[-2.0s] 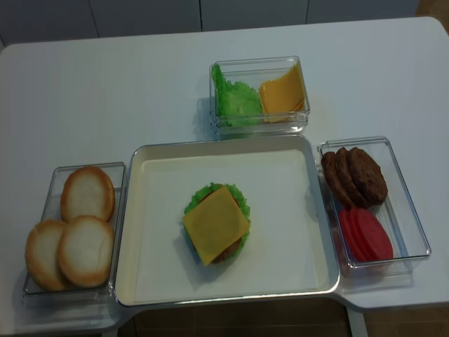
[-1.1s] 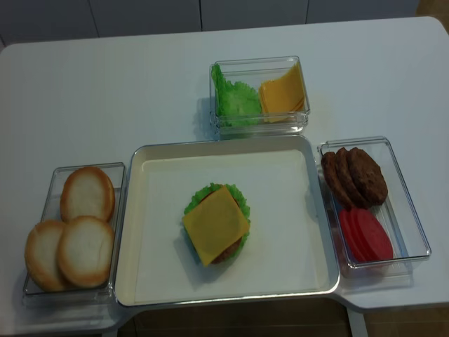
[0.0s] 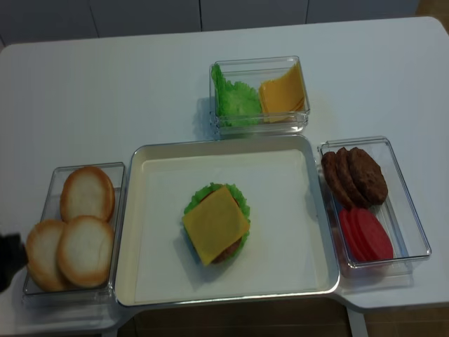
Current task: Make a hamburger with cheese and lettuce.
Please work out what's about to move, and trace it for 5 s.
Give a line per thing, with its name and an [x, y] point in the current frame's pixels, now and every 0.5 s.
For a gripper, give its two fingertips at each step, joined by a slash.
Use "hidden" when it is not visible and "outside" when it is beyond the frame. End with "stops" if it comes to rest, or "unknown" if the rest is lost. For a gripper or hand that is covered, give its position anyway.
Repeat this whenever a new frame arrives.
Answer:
sesame top bun: [53, 255] [53, 255] [53, 255] [53, 255] [53, 255] [53, 256] [53, 256] [45, 245] [25, 217] [22, 194] [79, 197]
toasted bun half: [86, 251] [86, 251] [86, 251] [86, 251] [86, 251] [86, 251] [84, 251] [86, 247] [78, 248] [72, 249] [72, 249]
black robot gripper: [25, 258]/[15, 265] [37, 227]/[25, 234] [45, 230]/[32, 237] [46, 237]/[33, 244] [48, 244]/[34, 251] [43, 246]/[36, 250] [41, 246]/[34, 250] [33, 236]/[27, 241] [18, 198]/[12, 206] [19, 169]/[13, 178] [83, 191]/[72, 196]

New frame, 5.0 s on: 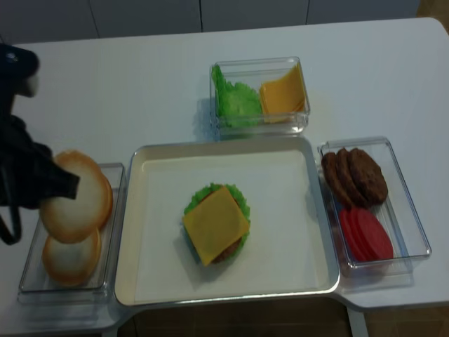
sesame top bun: [74, 197] [135, 204] [173, 191] [201, 179] [214, 187] [218, 190] [213, 187] [212, 190] [210, 188] [209, 191] [210, 194]
black robot gripper: [76, 187]/[66, 194] [160, 225]/[144, 217] [188, 205]/[175, 202] [204, 186]/[202, 174] [216, 195]/[217, 178] [220, 199]/[221, 182] [215, 195]/[215, 178] [214, 198]/[215, 181] [212, 197]/[213, 180] [212, 200]/[212, 183] [212, 202]/[213, 185]

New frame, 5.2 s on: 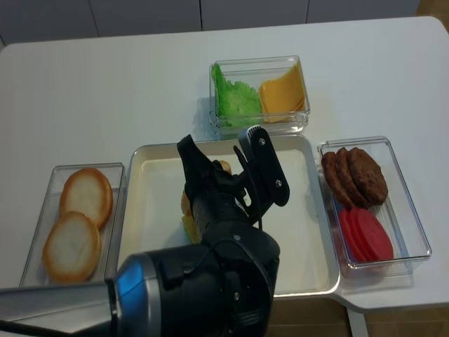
sesame top bun: [210, 194] [210, 194] [211, 197] [211, 199] [212, 201] [212, 202] [213, 203] [214, 202] stops
cheese, patty and lettuce stack: [217, 224] [217, 224] [217, 224] [217, 223] [218, 220] [218, 217] [219, 215] stops
black robot gripper: [212, 202]/[213, 185] [212, 203]/[213, 186] [213, 205]/[213, 189] [213, 207]/[214, 190] [214, 208]/[214, 190] [214, 209]/[215, 190] [214, 209]/[215, 189] [216, 213]/[217, 187] [218, 218]/[220, 183] [218, 221]/[220, 184] [218, 223]/[220, 185]

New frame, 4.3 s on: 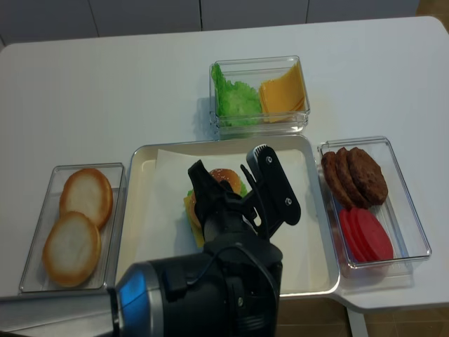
black robot gripper: [218, 220]/[220, 184] [218, 222]/[220, 185] [218, 225]/[220, 186] [218, 229]/[219, 189] [217, 236]/[219, 194] [217, 239]/[219, 195] [197, 219]/[202, 183] [169, 192]/[178, 167] [131, 166]/[142, 149] [57, 173]/[60, 152] [19, 250]/[21, 228]

